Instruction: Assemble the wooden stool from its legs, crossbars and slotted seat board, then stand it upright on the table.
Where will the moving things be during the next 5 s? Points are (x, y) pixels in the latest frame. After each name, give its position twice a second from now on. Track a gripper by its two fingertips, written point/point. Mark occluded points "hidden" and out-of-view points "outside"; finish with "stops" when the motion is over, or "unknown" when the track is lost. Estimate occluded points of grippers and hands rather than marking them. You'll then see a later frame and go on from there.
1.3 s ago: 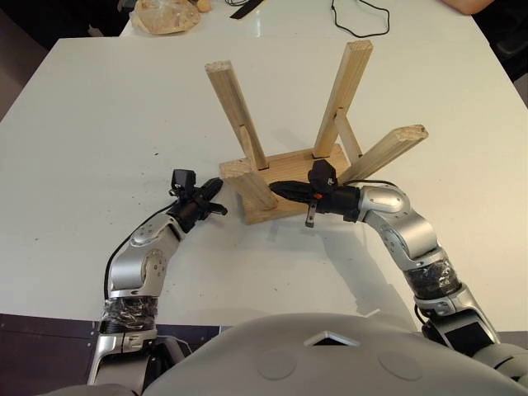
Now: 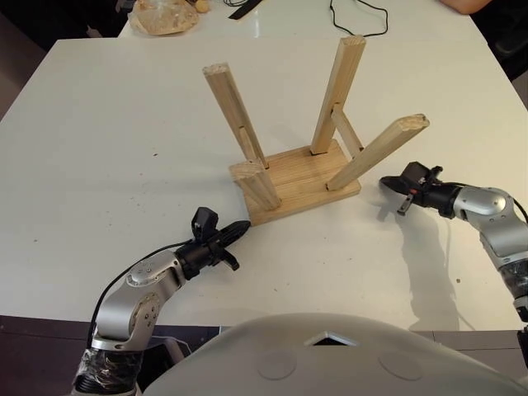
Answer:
wooden stool: (298, 148) (298, 148) (296, 154) (299, 156) (298, 154) (295, 150) (296, 149) (297, 149) (297, 148) (297, 148) (296, 127)
left gripper: (251, 224)/(248, 221) (247, 216)/(246, 213) (237, 213)/(236, 210) (234, 217)/(233, 214) (227, 207)/(225, 203) (219, 192)/(216, 188) (224, 204)/(218, 195) (230, 215)/(220, 202) (239, 221)/(229, 200) (246, 214)/(235, 192) (237, 175)/(228, 163)
right gripper: (380, 181)/(382, 177) (362, 184)/(364, 180) (354, 201)/(355, 197) (361, 216)/(362, 212) (369, 207)/(370, 202) (376, 191)/(377, 187) (370, 202)/(374, 190) (364, 212)/(370, 193) (354, 216)/(361, 193) (344, 209)/(356, 186) (343, 182)/(354, 168)

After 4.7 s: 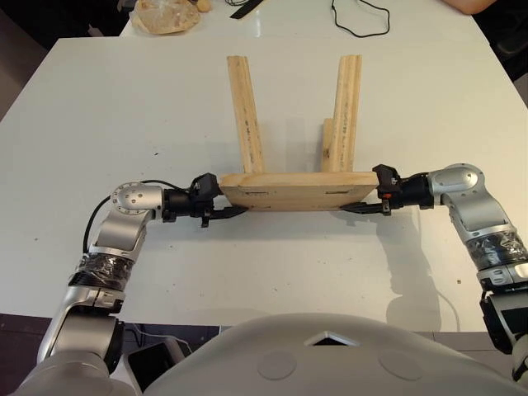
wooden stool: (297, 147) (295, 114) (293, 81) (297, 74) (302, 74) stops
left gripper: (248, 209)/(237, 188) (230, 152)/(223, 146) (212, 95)/(209, 104) (216, 68)/(215, 84) (225, 47)/(226, 68) (196, 30)/(189, 57) (180, 65)/(150, 79) (182, 95)/(142, 99) (190, 99)/(157, 103) (161, 99)/(127, 109) (138, 99)/(104, 113)
right gripper: (340, 207)/(353, 185) (345, 165)/(354, 157) (350, 123)/(355, 129) (364, 79)/(365, 96) (380, 35)/(378, 62) (405, 18)/(411, 49) (401, 52)/(434, 66) (388, 84)/(432, 85) (381, 92)/(417, 93) (375, 97)/(410, 98) (370, 101)/(405, 102)

